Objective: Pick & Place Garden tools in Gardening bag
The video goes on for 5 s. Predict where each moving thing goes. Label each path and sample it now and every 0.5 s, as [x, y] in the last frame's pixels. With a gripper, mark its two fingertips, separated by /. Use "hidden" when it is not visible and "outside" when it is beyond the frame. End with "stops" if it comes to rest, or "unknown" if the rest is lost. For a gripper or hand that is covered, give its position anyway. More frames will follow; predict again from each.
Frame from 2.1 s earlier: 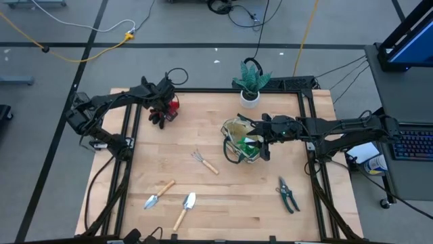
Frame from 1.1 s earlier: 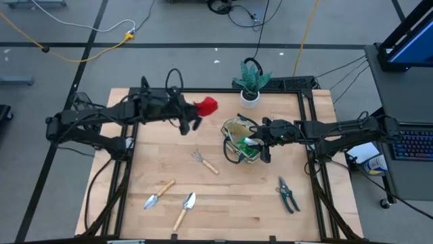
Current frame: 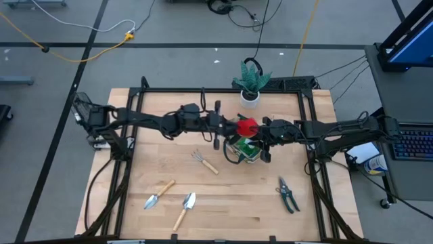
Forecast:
red gardening gloves: [246, 127] [248, 127] [243, 130] [237, 131] [238, 132] [240, 133] [242, 132] stops
robot's left gripper: [240, 125]/[240, 125] [243, 127]/[243, 127] [238, 131]/[238, 131] [231, 129]/[231, 129] [233, 129]/[232, 134] [235, 127]/[234, 135] [242, 133]/[241, 135] [241, 137]/[241, 137] [238, 135]/[238, 135] [243, 134]/[243, 135] [242, 143]/[242, 143]

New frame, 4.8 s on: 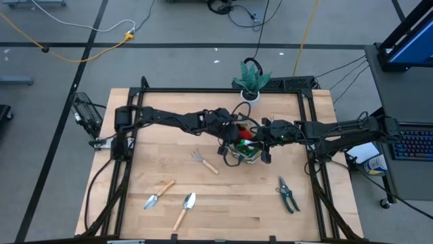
robot's left gripper: [243, 140]/[242, 141] [242, 144]/[241, 144] [240, 147]/[240, 147] [240, 141]/[238, 147] [227, 134]/[224, 143] [211, 130]/[209, 139] [197, 134]/[195, 143] stops
robot's right gripper: [249, 145]/[249, 143] [249, 145]/[249, 143] [248, 147]/[248, 145] [248, 149]/[248, 145] [247, 150]/[247, 142] [249, 145]/[249, 137] [263, 135]/[266, 130] [280, 127]/[285, 123] [282, 133]/[287, 129] [284, 132]/[289, 129] [283, 135]/[286, 133]

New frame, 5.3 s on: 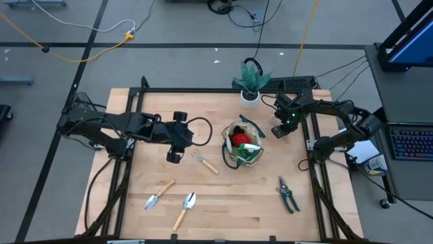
wire hand rake with wooden handle: [280, 129] [280, 126] [281, 123] [274, 118] [262, 120] [251, 123] [251, 127] [252, 132] [251, 134] stops
robot's right gripper: [283, 134]/[285, 133] [284, 131]/[285, 130] [286, 128]/[287, 127] [277, 125]/[279, 124] [267, 125]/[269, 123] [252, 129]/[253, 127] [254, 136]/[256, 134] [257, 142]/[259, 140] [257, 141]/[259, 135] [251, 141]/[253, 135] [248, 138]/[250, 133]

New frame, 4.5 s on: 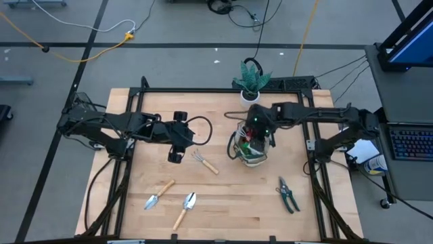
robot's left gripper: [195, 133]/[193, 143] [195, 133]/[193, 143] [195, 133]/[194, 143] [196, 134]/[196, 144] [224, 142]/[222, 150] [237, 132]/[236, 141] [236, 135]/[235, 143] [236, 137]/[235, 145] [235, 133]/[234, 141] [235, 138]/[234, 147] [235, 144]/[231, 152]
robot's right gripper: [251, 141]/[253, 135] [248, 138]/[250, 133] [245, 141]/[246, 137] [245, 140]/[246, 137] [245, 141]/[246, 136] [245, 145]/[245, 139] [241, 140]/[242, 134] [240, 142]/[240, 137] [239, 140]/[239, 139] [242, 141]/[242, 141] [243, 142]/[243, 142]

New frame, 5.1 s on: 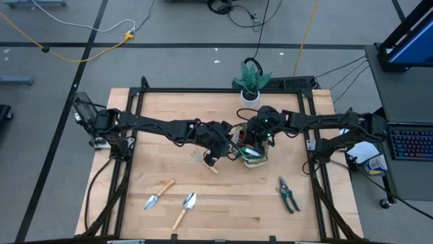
robot's left gripper: [235, 144]/[231, 152] [238, 145]/[235, 150] [237, 145]/[235, 148] [241, 145]/[239, 149] [240, 148]/[239, 148] [240, 149]/[240, 149] [234, 140]/[233, 146] [215, 131]/[215, 138] [215, 132]/[214, 139] [213, 133]/[213, 140] [209, 132]/[209, 140]

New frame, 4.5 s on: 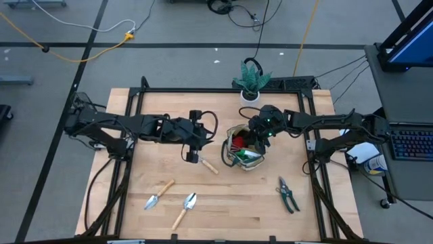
robot's left gripper: [213, 133]/[213, 140] [209, 132]/[209, 140] [195, 127]/[196, 135] [188, 128]/[189, 135] [184, 133]/[185, 140] [189, 152]/[189, 159] [200, 154]/[199, 160] [211, 161]/[209, 167] [212, 161]/[211, 166] [212, 161]/[208, 171] [213, 162]/[209, 171]
robot's right gripper: [243, 142]/[243, 139] [243, 142]/[243, 139] [242, 142]/[242, 139] [241, 137]/[241, 133] [250, 136]/[249, 132] [253, 134]/[252, 130] [254, 137]/[252, 128] stops

